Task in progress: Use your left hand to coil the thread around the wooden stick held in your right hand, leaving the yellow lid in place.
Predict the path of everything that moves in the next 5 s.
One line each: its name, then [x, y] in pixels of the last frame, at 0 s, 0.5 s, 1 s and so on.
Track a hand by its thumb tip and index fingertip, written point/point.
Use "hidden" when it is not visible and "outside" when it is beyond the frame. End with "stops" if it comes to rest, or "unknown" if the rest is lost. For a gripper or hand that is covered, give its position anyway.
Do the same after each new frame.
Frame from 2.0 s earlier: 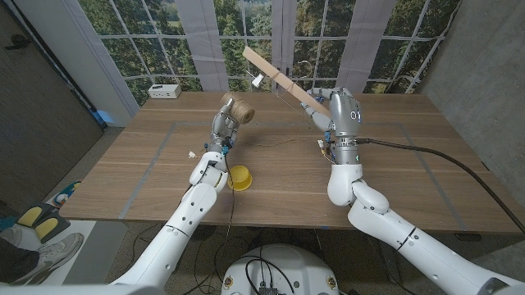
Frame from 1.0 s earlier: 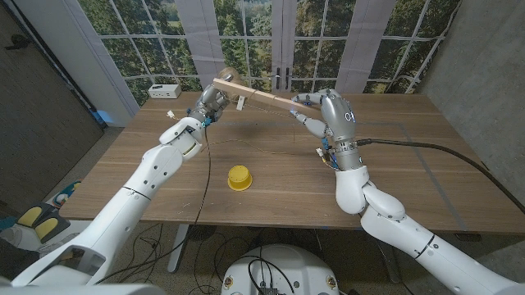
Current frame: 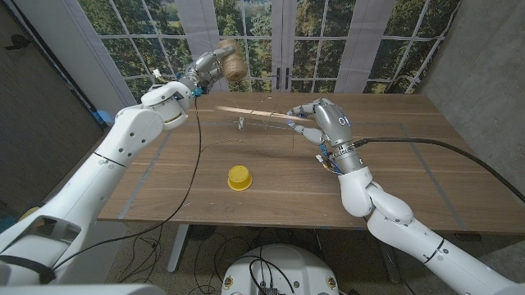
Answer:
spool of brown twine: [233, 60] [244, 48] [258, 39] [265, 34] [267, 43] [267, 56] [264, 72] [261, 87] [258, 96] [250, 99] [244, 102]
wooden stick with metal rail: [266, 115] [259, 124] [261, 123] [267, 117] [273, 107] [281, 99] [291, 92] [299, 85] [303, 81] [307, 79] [308, 79]
left robot hand: [233, 49]/[221, 52] [247, 37]/[233, 39] [261, 26]/[247, 28] [269, 24]/[254, 24] [271, 33]/[257, 31] [269, 47]/[256, 44] [266, 64]/[253, 63] [262, 80]/[250, 80] [257, 89]/[245, 91] [248, 91]/[238, 94] [241, 94]/[232, 97]
right robot hand: [289, 124]/[288, 113] [280, 129]/[278, 120] [278, 128]/[277, 120] [282, 123]/[281, 115] [288, 115]/[288, 106] [295, 109]/[296, 99] [304, 102]/[304, 93] [311, 98]/[312, 87] [317, 97]/[317, 85] [321, 95]/[320, 84] [323, 95]/[321, 84]

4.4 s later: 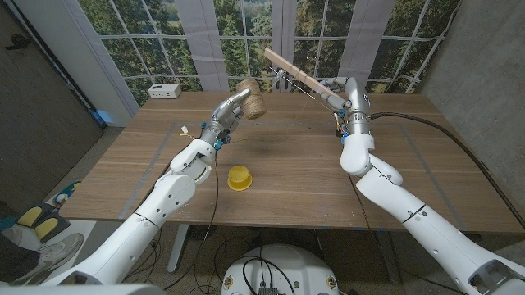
spool of brown twine: [251, 98] [245, 101] [239, 104] [237, 106] [241, 106] [240, 108] [238, 112] [235, 119] [230, 124] [225, 129] [220, 134]
wooden stick with metal rail: [307, 79] [307, 79] [308, 78] [308, 79] [308, 87] [310, 97] [313, 107] [313, 118] [312, 125] [311, 131] [309, 138]
left robot hand: [249, 91]/[239, 93] [243, 93]/[233, 97] [236, 96]/[228, 100] [235, 98]/[226, 101] [242, 98]/[231, 100] [245, 103]/[231, 100] [245, 109]/[230, 101] [244, 117]/[227, 105] [240, 125]/[223, 111] [236, 132]/[219, 117] [231, 139]/[215, 123]
right robot hand: [321, 95]/[320, 84] [322, 95]/[321, 84] [324, 96]/[322, 84] [325, 97]/[323, 85] [324, 101]/[322, 90] [324, 107]/[321, 97] [321, 113]/[321, 105] [319, 121]/[323, 113] [317, 129]/[322, 120] [316, 136]/[321, 127] [315, 143]/[320, 134]

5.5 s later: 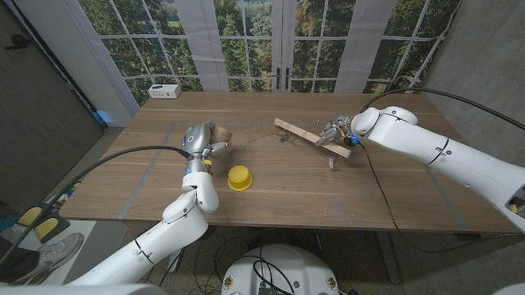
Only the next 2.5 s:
spool of brown twine: [219, 137] [220, 138] [227, 143] stops
left robot hand: [229, 144]/[213, 125] [226, 147]/[216, 126] [231, 138]/[217, 116] [239, 123]/[217, 102] [240, 107]/[223, 90] [232, 96]/[223, 84]
right robot hand: [316, 144]/[321, 134] [321, 138]/[323, 129] [320, 133]/[322, 122] [316, 121]/[324, 108] [313, 109]/[323, 98] [318, 96]/[321, 91]

